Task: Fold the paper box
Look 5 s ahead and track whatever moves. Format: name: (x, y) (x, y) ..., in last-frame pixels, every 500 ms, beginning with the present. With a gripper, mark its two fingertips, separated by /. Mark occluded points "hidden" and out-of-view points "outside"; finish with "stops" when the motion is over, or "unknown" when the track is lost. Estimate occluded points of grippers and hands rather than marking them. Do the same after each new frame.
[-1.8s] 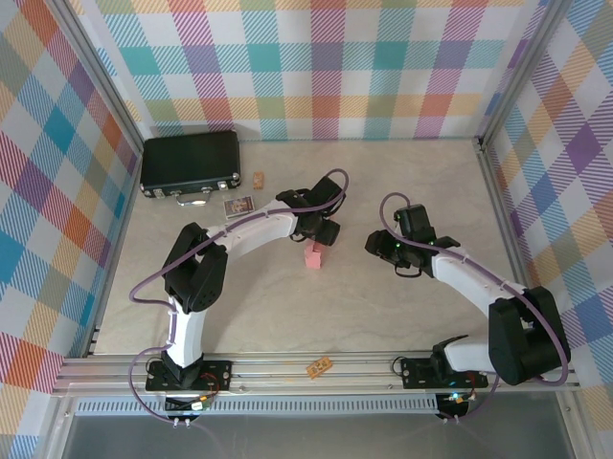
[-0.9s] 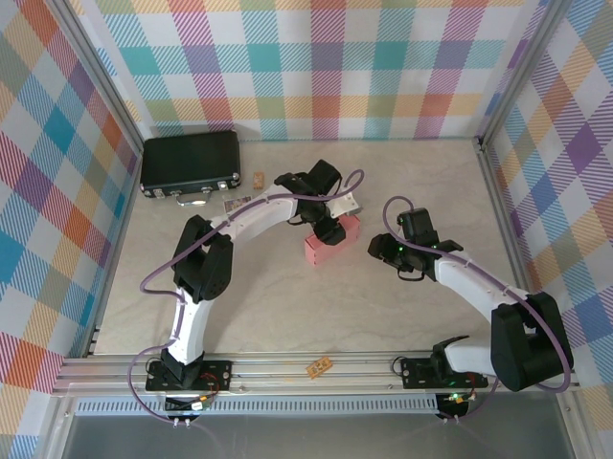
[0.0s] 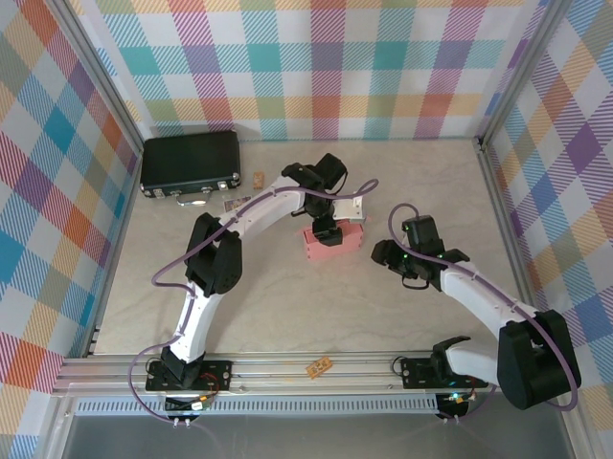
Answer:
robot's left gripper: (337, 222)/(338, 241) (330, 208)/(335, 231) (283, 207)/(305, 222) (279, 225)/(298, 231) (287, 231)/(302, 235) (291, 232)/(303, 236) (292, 232)/(302, 235) (294, 232)/(302, 234) (299, 231)/(304, 232) stops
robot's right gripper: (376, 254)/(391, 261) (379, 230)/(396, 232) (378, 212)/(392, 205) (369, 219)/(377, 209) (368, 220)/(375, 211) (362, 220)/(367, 213) (363, 220)/(367, 215) (364, 221)/(366, 217) (361, 223)/(363, 220) stops

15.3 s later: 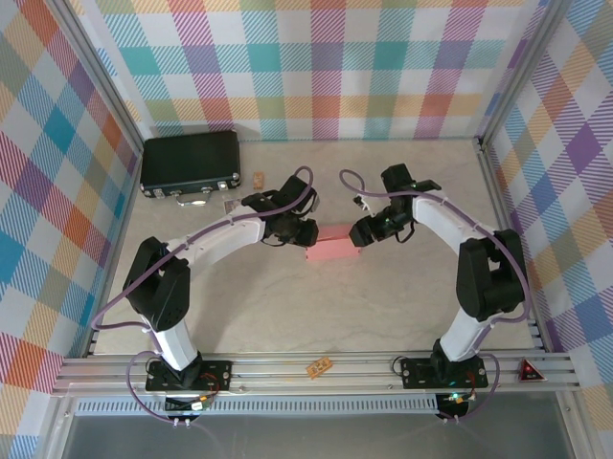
pink paper box: (332, 243) (333, 243) (333, 243) (333, 243) (333, 242) (333, 241) (333, 239) (331, 236) (326, 229) stops
robot's left gripper: (305, 237)/(312, 239) (305, 238)/(312, 239) (305, 238)/(312, 239) (304, 237)/(314, 240) (304, 211)/(326, 227) (327, 218)/(337, 240) (329, 230)/(334, 249) (325, 228)/(329, 244) (322, 213)/(325, 232) (330, 216)/(333, 245) (318, 212)/(337, 241)
robot's right gripper: (352, 242)/(364, 237) (355, 224)/(366, 221) (356, 232)/(367, 229) (356, 232)/(368, 229) (355, 227)/(369, 225) (369, 219)/(385, 217) (378, 223)/(394, 221) (380, 222)/(397, 220) (385, 223)/(402, 222) (388, 226)/(405, 226) (390, 229)/(407, 229)

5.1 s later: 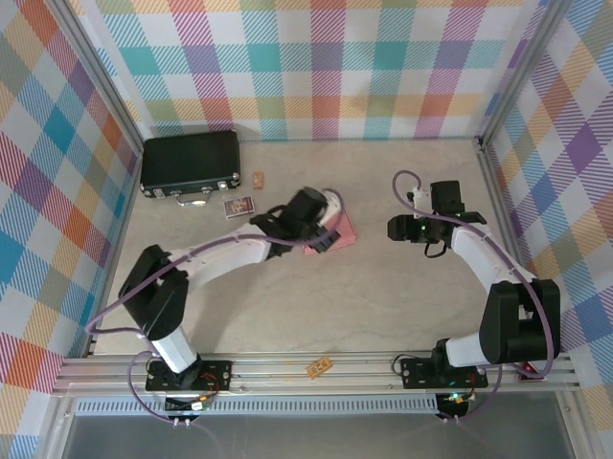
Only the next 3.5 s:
robot's left gripper: (306, 205)/(330, 230) (202, 213)/(237, 207) (164, 238)/(198, 227) (188, 231)/(220, 228) (196, 223)/(228, 222) stops
robot's right gripper: (391, 230)/(409, 230) (415, 233)/(437, 238) (438, 233)/(460, 244) (421, 217)/(442, 221) (412, 218)/(434, 219) (404, 222)/(433, 221) stops

